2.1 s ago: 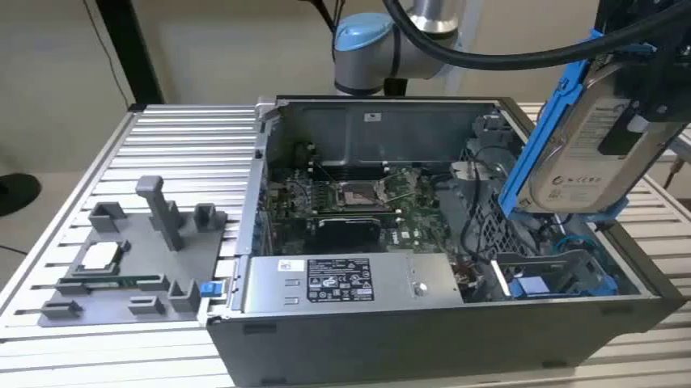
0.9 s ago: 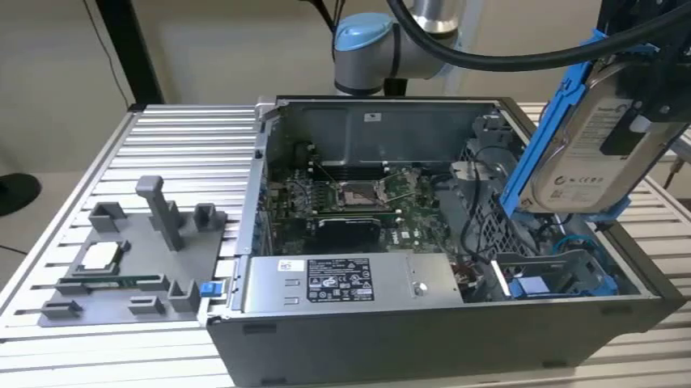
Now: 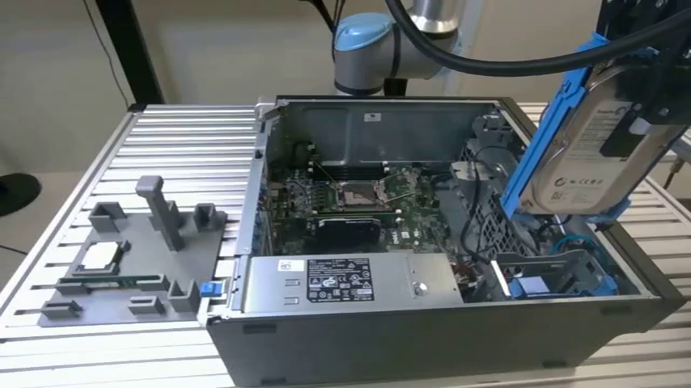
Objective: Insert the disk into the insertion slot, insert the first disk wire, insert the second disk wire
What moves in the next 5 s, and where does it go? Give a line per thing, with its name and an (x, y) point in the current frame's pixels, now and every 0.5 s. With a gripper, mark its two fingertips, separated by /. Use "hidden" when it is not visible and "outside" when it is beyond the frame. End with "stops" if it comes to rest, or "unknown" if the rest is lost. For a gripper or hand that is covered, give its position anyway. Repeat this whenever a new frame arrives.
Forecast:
hard disk in blue caddy: (599, 138) (600, 142) (599, 147) (596, 152) (593, 158) (589, 164) (586, 171) (585, 177) stops
gripper: (601, 144)/(601, 144) (602, 147)/(602, 147) (601, 153)/(601, 153) (597, 160)/(597, 160) (594, 165)/(594, 165) (592, 169)/(592, 169) (590, 176)/(590, 176) (589, 183)/(589, 183) stops

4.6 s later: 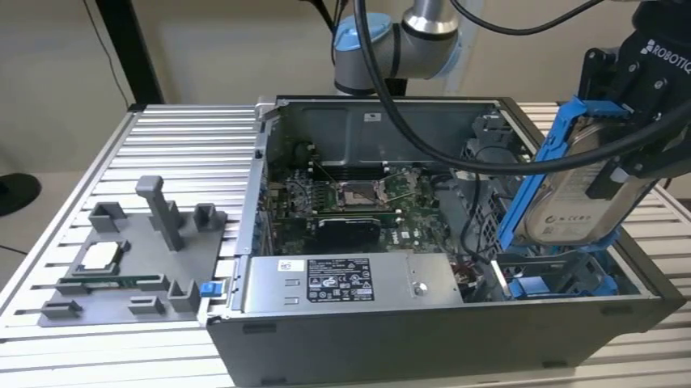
hard disk in blue caddy: (584, 180) (583, 181) (583, 182) (582, 186) (581, 192) (581, 197) (581, 201) (581, 205) (582, 210) (581, 215) (579, 219)
gripper: (588, 185)/(588, 185) (588, 185)/(588, 185) (586, 187)/(586, 187) (584, 190)/(584, 190) (584, 196)/(584, 196) (584, 201)/(584, 201) (584, 204)/(584, 204) (587, 207)/(587, 207) (587, 211)/(587, 211) (585, 216)/(585, 216) (583, 219)/(583, 219)

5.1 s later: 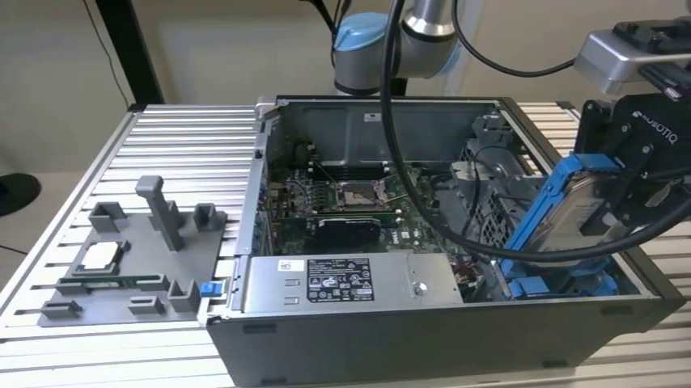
hard disk in blue caddy: (579, 220) (575, 226) (572, 232) (569, 236) (566, 241) (560, 250) (547, 269) (531, 291) stops
gripper: (582, 220)/(582, 220) (579, 225)/(579, 225) (574, 231)/(574, 231) (570, 237)/(570, 237) (568, 239)/(568, 239) (568, 239)/(568, 239) (554, 200)/(599, 269) (553, 200)/(598, 269) (556, 197)/(602, 266) (561, 188)/(610, 257) (556, 183)/(603, 250)

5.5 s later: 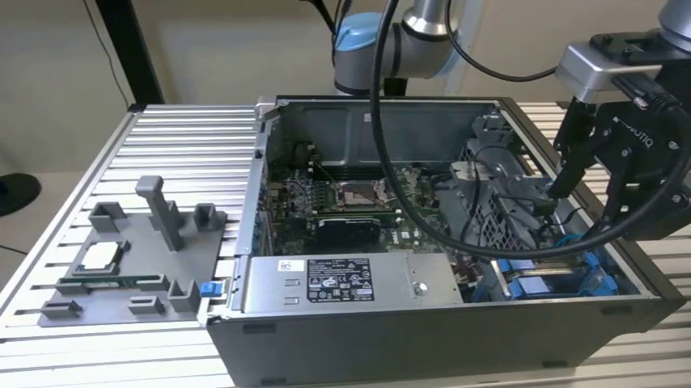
gripper: (554, 181)/(600, 248) (554, 181)/(600, 248) (554, 181)/(600, 248) (554, 181)/(600, 248) (551, 178)/(595, 242) (541, 173)/(582, 236) (529, 172)/(569, 235) (529, 168)/(568, 228) stops

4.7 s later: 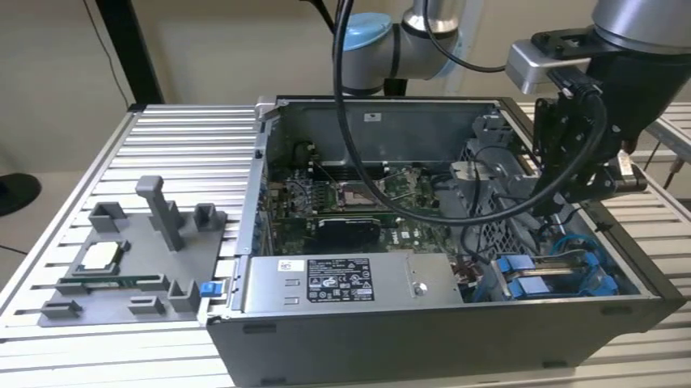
gripper: (529, 168)/(569, 228) (542, 205)/(542, 205) (542, 206)/(542, 206) (543, 206)/(543, 206) (551, 208)/(551, 208) (563, 213)/(563, 213) (572, 220)/(572, 220) (575, 228)/(575, 228) (574, 235)/(574, 235) (573, 239)/(573, 239) (571, 241)/(571, 241)

